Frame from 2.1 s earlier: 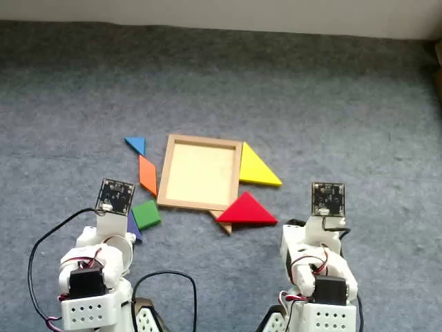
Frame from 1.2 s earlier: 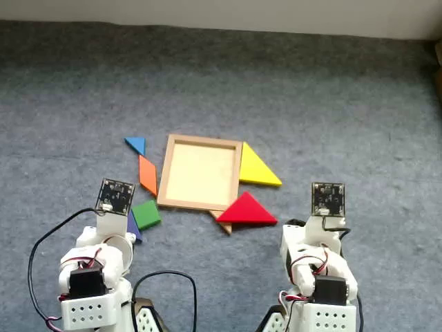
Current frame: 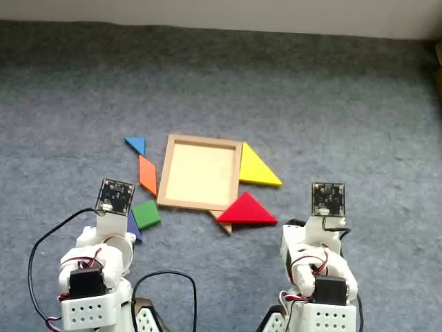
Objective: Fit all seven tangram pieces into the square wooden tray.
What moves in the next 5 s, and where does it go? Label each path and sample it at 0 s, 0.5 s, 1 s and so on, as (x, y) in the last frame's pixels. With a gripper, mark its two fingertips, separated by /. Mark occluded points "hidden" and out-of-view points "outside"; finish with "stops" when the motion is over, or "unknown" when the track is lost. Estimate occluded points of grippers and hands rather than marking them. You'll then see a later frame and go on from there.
large yellow triangle: (256, 169) (256, 169) (256, 169) (256, 169) (256, 169) (256, 169) hidden hidden hidden (282, 168) (283, 168)
right gripper: (308, 239)/(301, 239) (308, 239)/(301, 239) (312, 235)/(305, 235) (322, 227)/(315, 227) (328, 213)/(321, 214) (289, 180)/(282, 182) (256, 165)/(250, 167) (256, 163)/(250, 165) (267, 163)/(261, 164) (277, 162)/(269, 164) (284, 163)/(270, 169)

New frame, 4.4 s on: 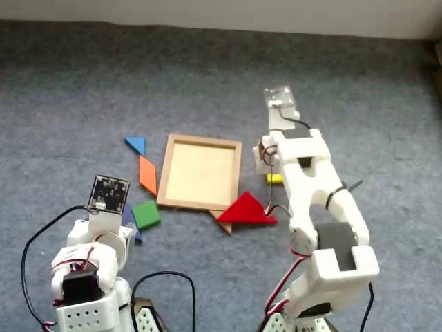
large yellow triangle: (282, 168) (283, 168) (284, 168) (285, 168) (283, 172) (278, 162) (259, 143) (233, 121) hidden (216, 120) (216, 121)
right gripper: (276, 162)/(269, 163) (282, 163)/(270, 168) (289, 164)/(270, 173) (296, 165)/(271, 178) (292, 166)/(272, 178) (286, 157)/(268, 167) (270, 141)/(252, 149) (246, 123)/(228, 130) (224, 119)/(206, 124) (220, 120)/(202, 125) (219, 121)/(201, 125)

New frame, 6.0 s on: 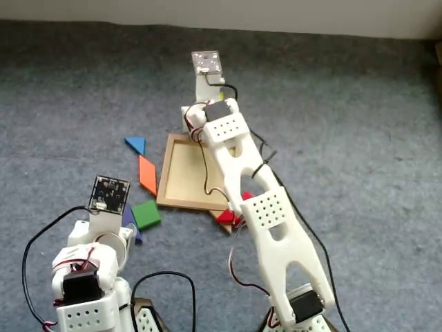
large yellow triangle: (215, 122) hidden hidden hidden (220, 132) (221, 142) (223, 154) (224, 166) (222, 170) (219, 173) (217, 176)
right gripper: (218, 122)/(200, 124) (218, 116)/(200, 120) (219, 118)/(201, 122) (220, 124)/(202, 128) (221, 130)/(203, 135) (223, 139)/(205, 145) (226, 149)/(206, 155) (228, 159)/(208, 165) (230, 159)/(210, 166) stops

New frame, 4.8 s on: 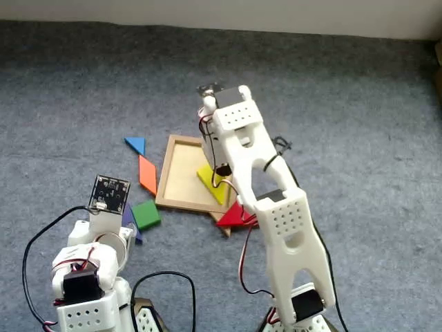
large red triangle: (247, 214) (247, 214) (247, 214) (247, 214) (247, 214) (246, 211) (260, 212) (267, 213) (265, 214) stops
right gripper: (233, 160)/(214, 167) (221, 157)/(200, 165) (235, 161)/(215, 169) (249, 169)/(230, 178) (257, 186)/(239, 195) (256, 198)/(238, 206) (273, 194)/(255, 201) (297, 190)/(277, 196) (306, 201)/(287, 208) (302, 210)/(284, 218) (282, 213)/(265, 224)

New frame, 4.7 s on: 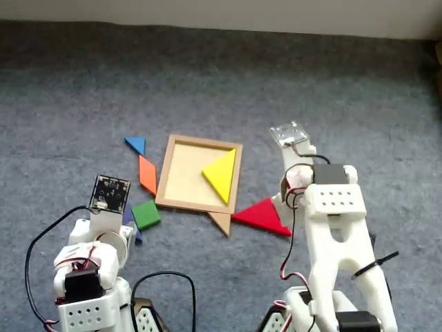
large red triangle: (264, 216) (264, 216) (264, 216) (264, 216) (264, 216) (264, 216) (264, 216) (264, 215) (265, 205) (251, 194) (223, 182)
right gripper: (300, 210)/(282, 219) (276, 214)/(260, 227) (275, 213)/(258, 230) (271, 211)/(253, 230) (268, 208)/(247, 230) (267, 208)/(249, 228) (267, 208)/(252, 226) (267, 208)/(254, 223) (268, 199)/(256, 213) (255, 189)/(243, 202) (229, 176)/(216, 190)

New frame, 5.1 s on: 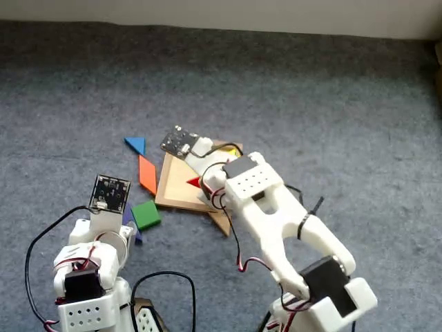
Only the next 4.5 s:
large red triangle: (218, 179) (199, 174) (186, 190) (186, 190) (190, 190) (196, 191) stops
right gripper: (224, 174)/(211, 187) (206, 169)/(194, 183) (202, 183)/(188, 199) (202, 179)/(188, 194) (209, 176)/(194, 190) (220, 178)/(205, 191) (217, 182)/(202, 196) (238, 191)/(222, 203) (266, 200)/(249, 210) (294, 209)/(276, 218)

